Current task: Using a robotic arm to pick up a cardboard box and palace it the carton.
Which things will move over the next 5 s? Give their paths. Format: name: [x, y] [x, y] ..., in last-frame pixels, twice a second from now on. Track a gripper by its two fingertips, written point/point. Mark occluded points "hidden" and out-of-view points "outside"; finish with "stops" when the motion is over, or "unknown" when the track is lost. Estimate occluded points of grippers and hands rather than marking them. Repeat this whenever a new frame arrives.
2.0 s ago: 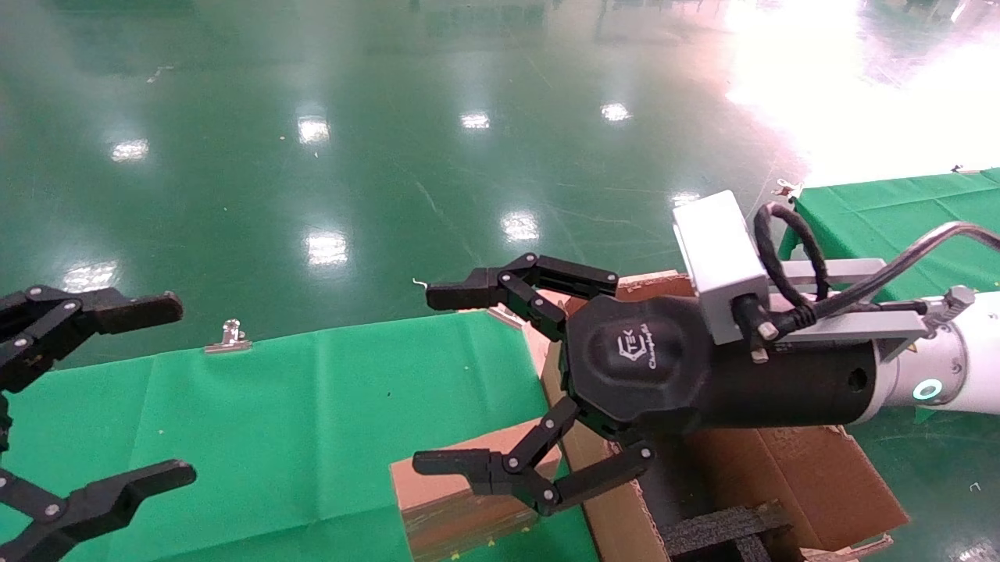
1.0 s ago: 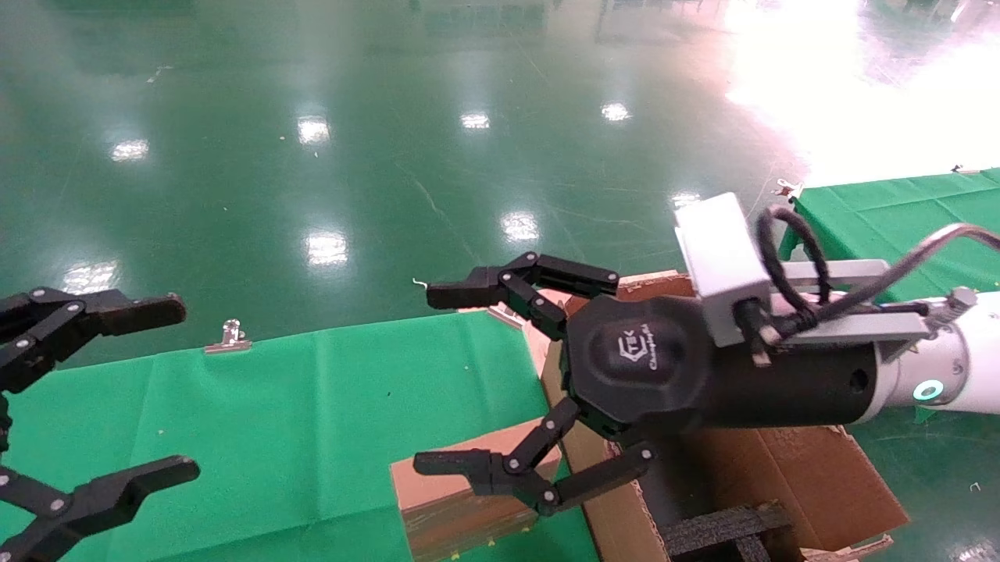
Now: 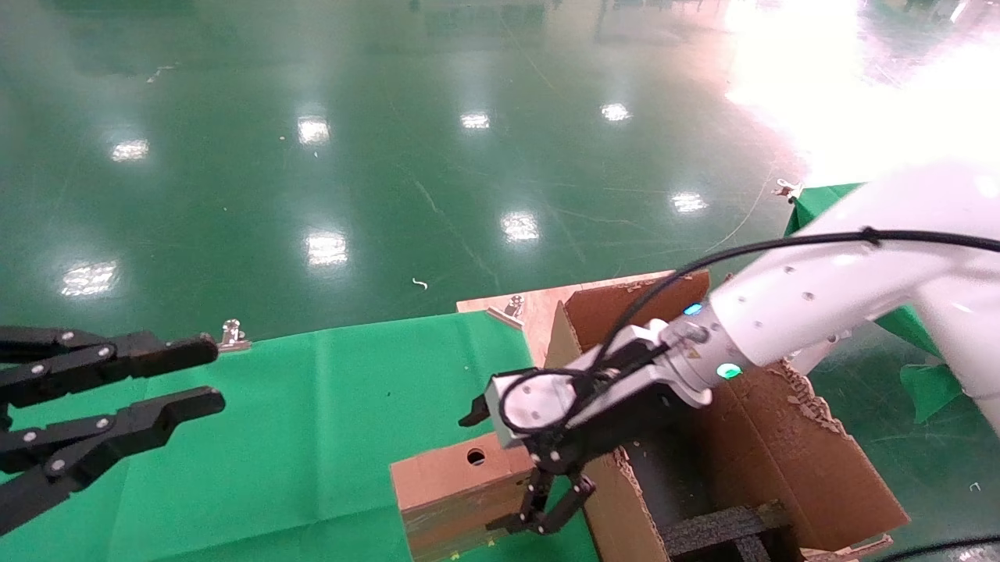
small brown cardboard box: [475, 489] [475, 489] [475, 489] [475, 489] [480, 416] [485, 344] [549, 257] [705, 285] [748, 376] [737, 368] [759, 378]
robot's left gripper: [137, 414]/[130, 355] [140, 390]/[138, 374] [140, 388]/[138, 376] [138, 408]/[132, 359] [124, 446]/[111, 334] [109, 467]/[95, 323] stops
robot's right gripper: [490, 509]/[468, 428] [519, 488]/[488, 420] [518, 487]/[485, 422] [514, 483]/[487, 429] [505, 468]/[490, 439] [509, 352]/[501, 330] [590, 237]/[584, 213] [745, 278]/[742, 255] [783, 356]/[780, 334] [775, 359]/[778, 340] [780, 371]/[793, 360]

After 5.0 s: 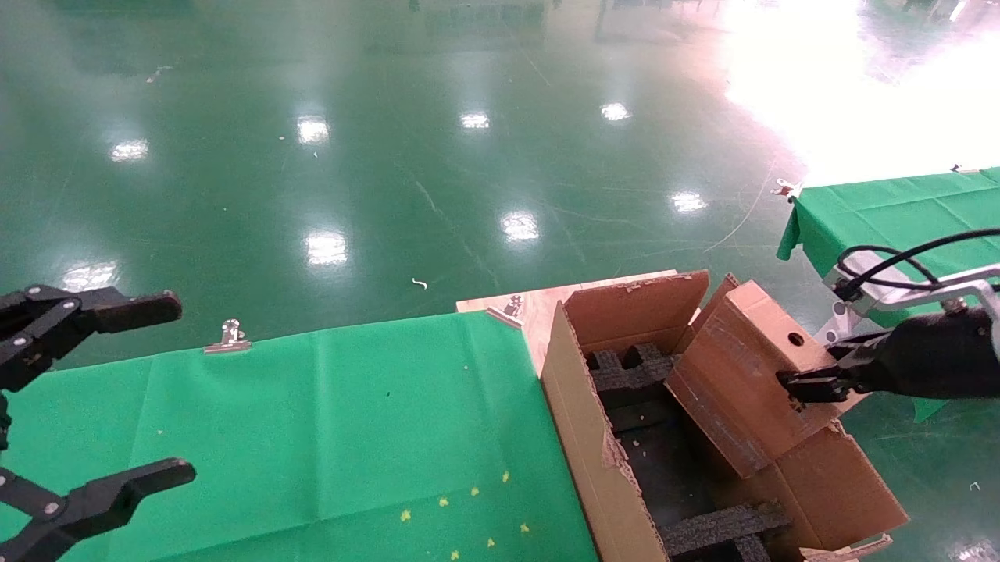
small brown cardboard box: [759, 378] [759, 381] [765, 389] [765, 398] [755, 410] [745, 422] [737, 433] [732, 441] [729, 441] [722, 436] [708, 451]
robot's right gripper: [780, 371]/[793, 360] [780, 375]/[794, 367] [787, 382]/[803, 376] [779, 388]/[795, 383] [765, 403]/[780, 399] [748, 417]/[761, 413] [735, 431]/[747, 427] [729, 442]/[740, 439] [727, 442]/[742, 438] [719, 422]/[748, 413] [663, 309]/[709, 297]

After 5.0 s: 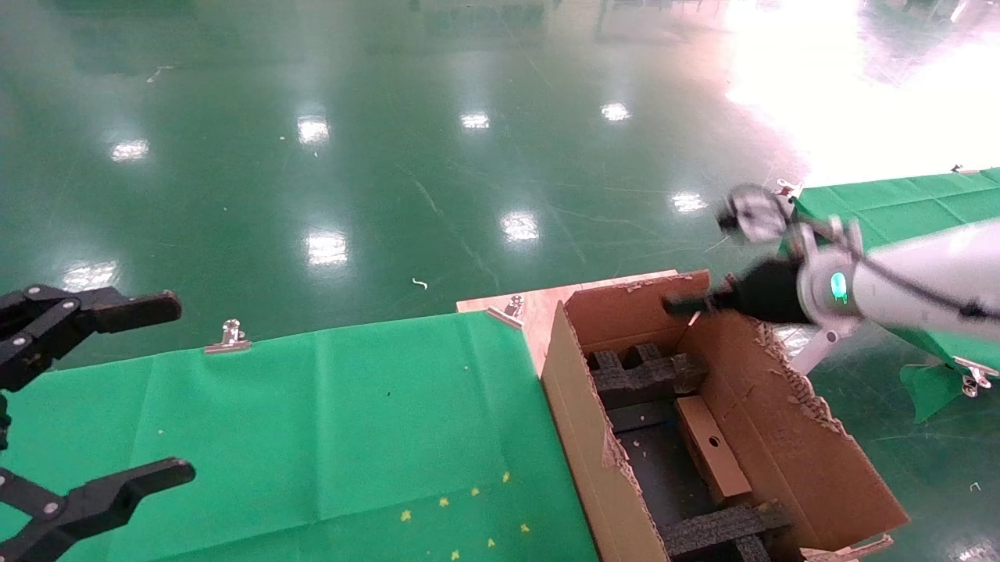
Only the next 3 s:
robot's right gripper: [663, 309]/[709, 297] [584, 214]/[637, 206] [561, 238]/[611, 225] [502, 296]/[546, 267] [452, 349]/[485, 297] [426, 398]/[444, 307] [440, 435]/[444, 302]

